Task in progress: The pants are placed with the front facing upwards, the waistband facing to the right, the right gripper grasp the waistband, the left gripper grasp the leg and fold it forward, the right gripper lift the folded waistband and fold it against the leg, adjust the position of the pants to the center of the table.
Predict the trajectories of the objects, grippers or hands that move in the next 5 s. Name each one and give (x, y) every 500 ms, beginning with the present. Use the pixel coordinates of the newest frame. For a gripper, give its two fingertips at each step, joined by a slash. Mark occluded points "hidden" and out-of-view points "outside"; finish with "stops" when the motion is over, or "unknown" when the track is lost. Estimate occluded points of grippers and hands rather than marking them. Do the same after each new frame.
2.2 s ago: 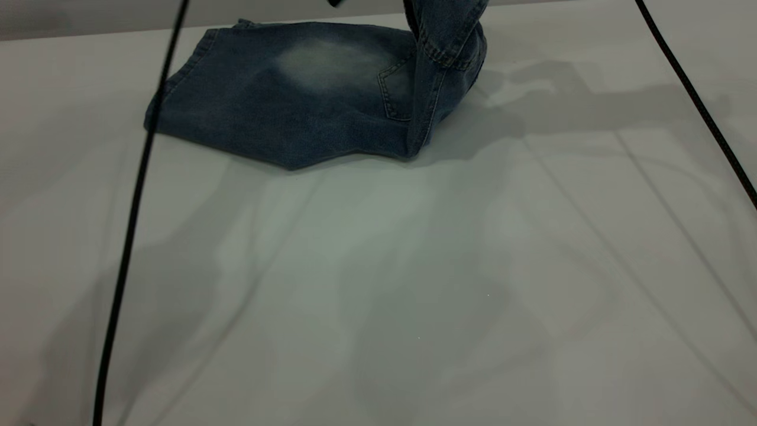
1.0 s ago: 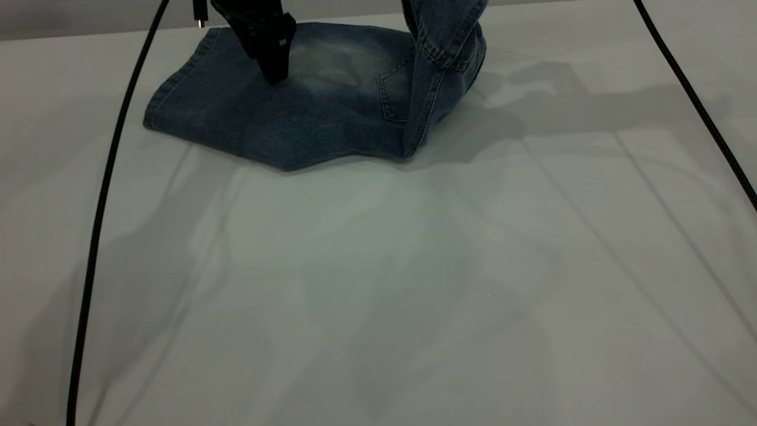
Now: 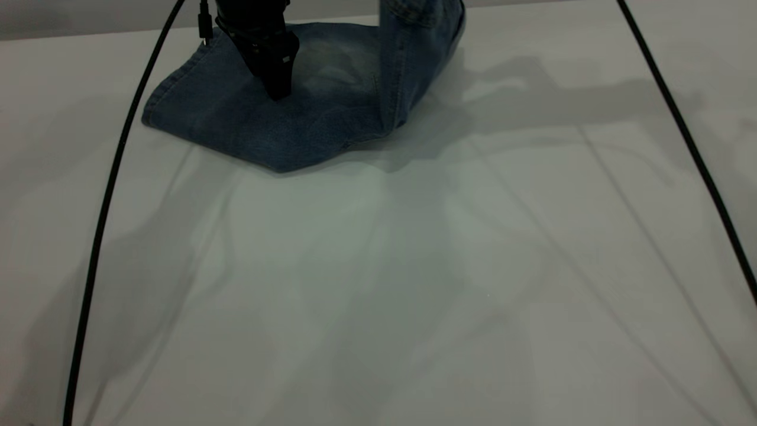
blue denim pants: (316, 78) (302, 76) (295, 75) (294, 75) (292, 75) (291, 76) (294, 80) (294, 85) (288, 88) (283, 92) (282, 94)
robot's left gripper: (269, 67)/(284, 85) (273, 68)/(289, 85) (273, 68)/(289, 85) (269, 50)/(285, 67) outside outside outside outside stops
robot's right gripper: outside outside outside outside outside outside outside outside outside outside/(280, 1) outside

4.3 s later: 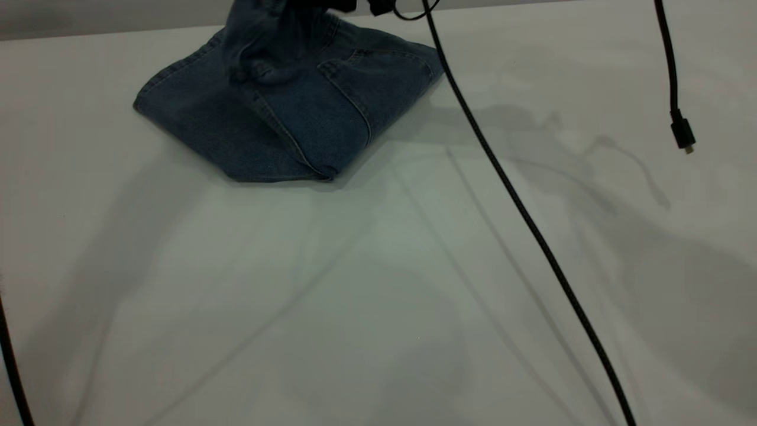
blue denim pants: (284, 91) (282, 93) (281, 95) (280, 96) (280, 97) (280, 98) (283, 99) (284, 99) (284, 99) (287, 101) (319, 113)
robot's left gripper: outside outside outside outside outside/(284, 7) (266, 91)/(293, 99) (292, 105)/(320, 110) (276, 92)/(303, 105) (263, 65)/(290, 81) (277, 97)/(303, 110) (315, 106)/(342, 117)

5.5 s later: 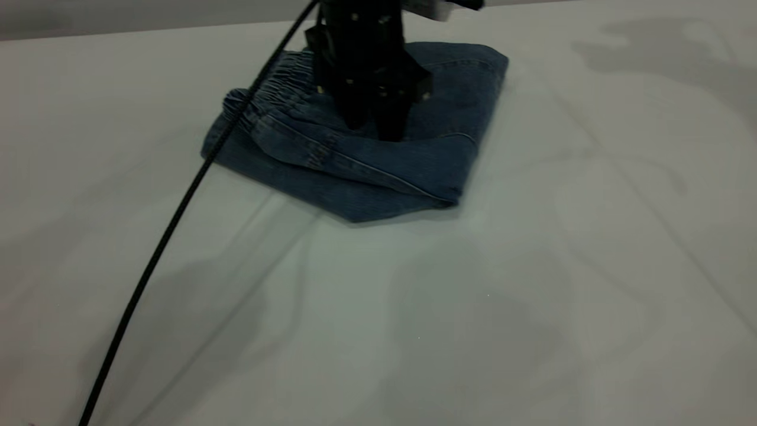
blue denim pants: (362, 128) (384, 138) (397, 143) (407, 146) stops
robot's left gripper: (372, 122)/(400, 137) (389, 132)/(425, 142) (416, 145)/(457, 143) (437, 124)/(479, 120) outside outside outside stops

